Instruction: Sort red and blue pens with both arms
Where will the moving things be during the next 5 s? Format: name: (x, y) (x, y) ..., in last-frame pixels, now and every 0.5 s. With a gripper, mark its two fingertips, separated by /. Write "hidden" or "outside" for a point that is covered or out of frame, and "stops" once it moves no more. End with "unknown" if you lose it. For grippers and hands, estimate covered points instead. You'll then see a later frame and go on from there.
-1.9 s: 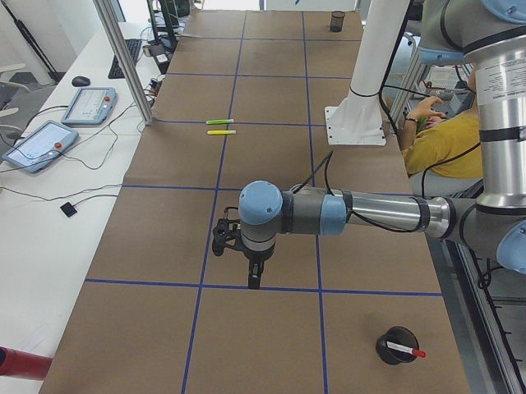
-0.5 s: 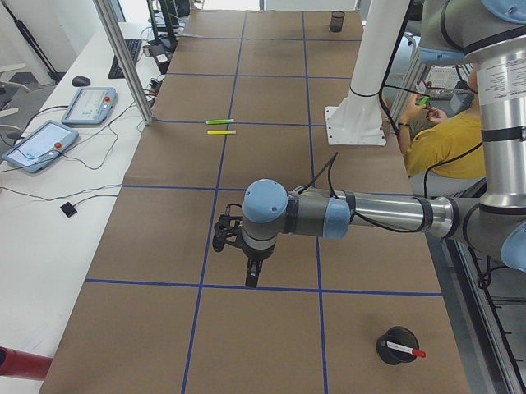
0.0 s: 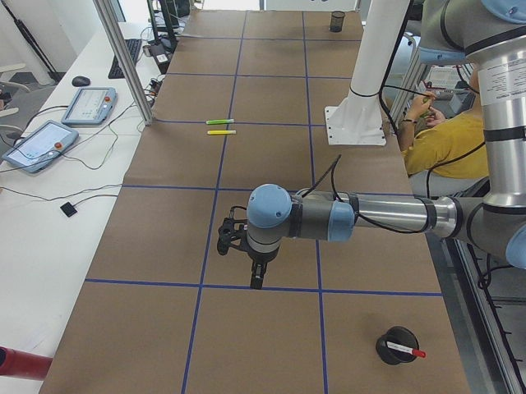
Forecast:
blue pen: hidden hidden hidden (335, 3) (336, 5) (337, 9) (337, 14) (337, 19) stops
robot's left gripper: (255, 283)/(261, 252) (262, 281)/(268, 250) stops
robot's right gripper: outside outside outside outside outside (347, 0)/outside (347, 1)/outside (350, 1)/outside (350, 1)/outside (348, 2)/outside (338, 1)/outside

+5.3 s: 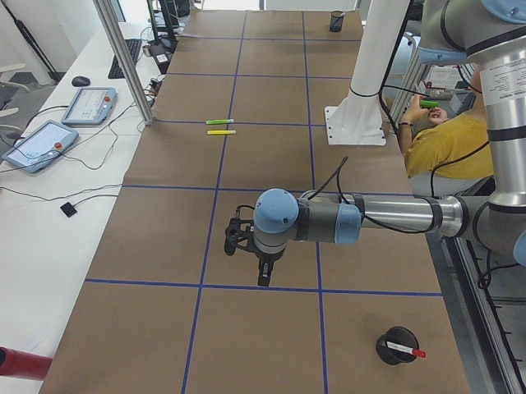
robot's right gripper: outside outside (280, 0)/outside (262, 7)/outside (264, 10)/(264, 3) (266, 12)/(266, 5) (269, 16)/(268, 8) stops

